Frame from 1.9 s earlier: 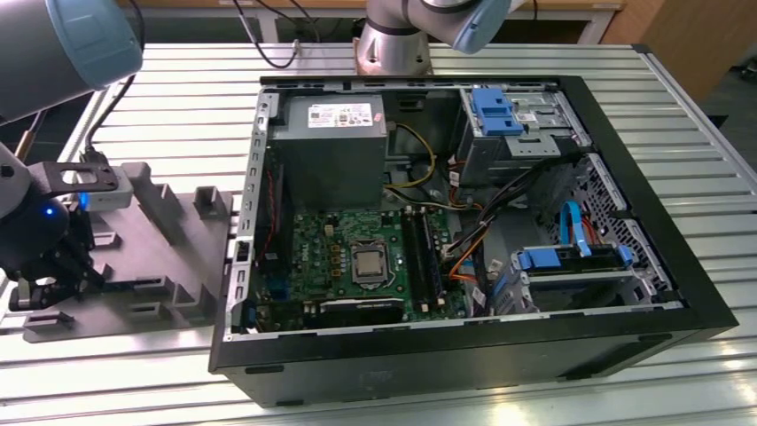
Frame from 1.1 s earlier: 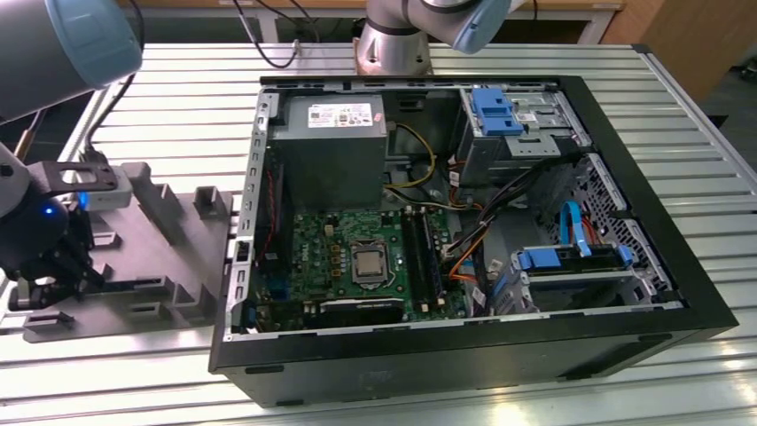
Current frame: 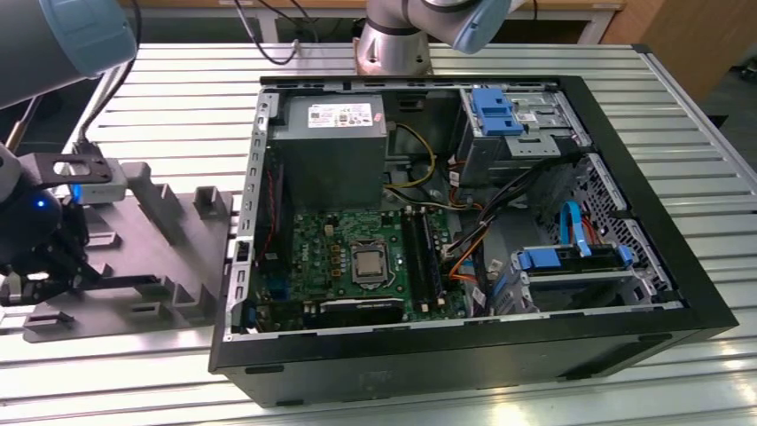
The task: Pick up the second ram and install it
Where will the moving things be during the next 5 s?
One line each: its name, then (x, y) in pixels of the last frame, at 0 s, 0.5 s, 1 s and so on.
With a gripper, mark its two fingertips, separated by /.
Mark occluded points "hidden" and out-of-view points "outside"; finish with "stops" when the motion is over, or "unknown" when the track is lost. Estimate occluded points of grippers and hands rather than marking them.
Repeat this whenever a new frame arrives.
RAM stick: (98, 284) (96, 281) (94, 279) (92, 277) (90, 276) (89, 275) (88, 275) stops
gripper: (90, 286)/(90, 287) (87, 283)/(87, 284) (84, 281)/(84, 282) (82, 280)/(82, 281) (81, 279)/(81, 280) (80, 278)/(79, 279) stops

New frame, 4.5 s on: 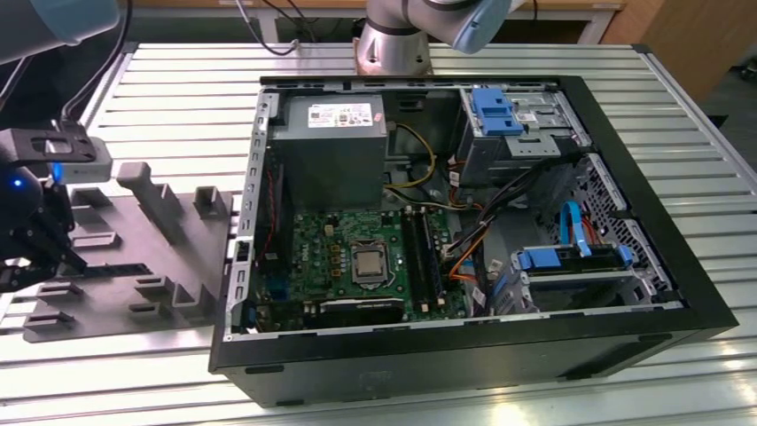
RAM stick: (85, 272) (84, 271) (83, 270) (81, 269) (80, 268) (79, 267) (78, 266) (76, 264) stops
gripper: (76, 275)/(76, 276) (76, 275)/(75, 276) (75, 274)/(74, 275) (73, 273)/(73, 274) (72, 272)/(71, 273) (70, 270)/(69, 272) (68, 269)/(68, 270) (66, 267)/(66, 269) stops

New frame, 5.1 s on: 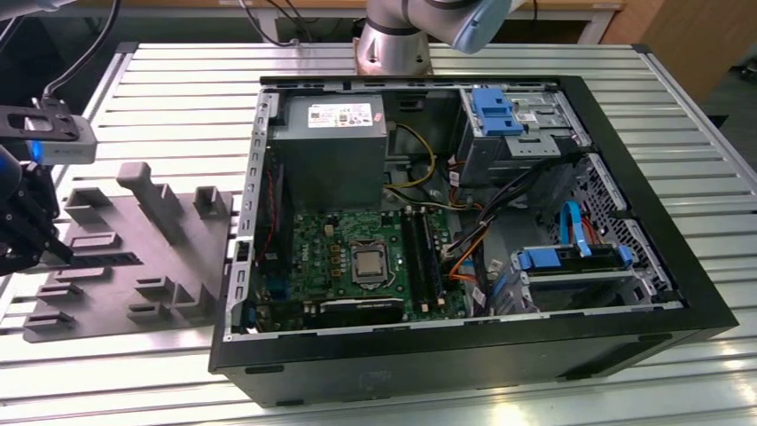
RAM stick: (71, 262) (69, 260) (68, 259) (66, 257) (65, 256) (63, 255) (59, 252) (56, 250) (53, 248) (50, 245) (47, 243)
gripper: (62, 265)/(62, 266) (61, 264)/(60, 265) (59, 263)/(59, 264) (58, 262)/(57, 263) (55, 260)/(55, 261) (52, 258)/(51, 259) (48, 256)/(48, 257) (45, 253)/(45, 255) (42, 251)/(41, 253) (38, 249)/(38, 250) (34, 246)/(34, 248)

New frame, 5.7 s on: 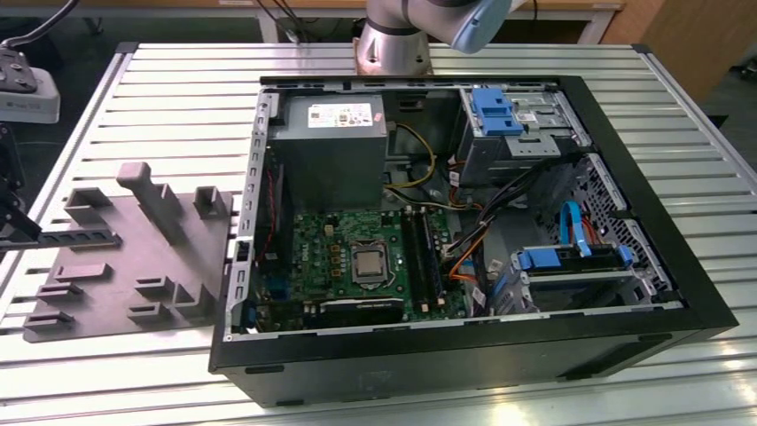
RAM stick: (43, 240) (38, 236) (33, 232) (28, 228) (24, 226) (19, 223) (14, 219) (11, 217) (8, 215) (4, 214) (1, 212)
gripper: (28, 242)/(27, 243) (23, 239)/(22, 240) (17, 236)/(17, 237) (12, 232)/(11, 234) (6, 229)/(5, 231) (0, 226)/outside outside outside outside outside outside

